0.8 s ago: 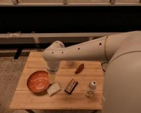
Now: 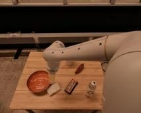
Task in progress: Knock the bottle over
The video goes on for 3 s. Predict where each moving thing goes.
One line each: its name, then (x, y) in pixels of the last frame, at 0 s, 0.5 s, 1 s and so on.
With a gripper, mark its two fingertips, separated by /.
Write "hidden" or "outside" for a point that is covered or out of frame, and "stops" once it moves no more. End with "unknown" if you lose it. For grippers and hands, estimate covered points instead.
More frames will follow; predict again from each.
robot's right gripper: (51, 83)/(52, 68) (51, 83)/(52, 68) (51, 83)/(52, 68) (51, 83)/(52, 68) (58, 84)/(58, 69) (70, 87)/(71, 73) (82, 88)/(83, 75)

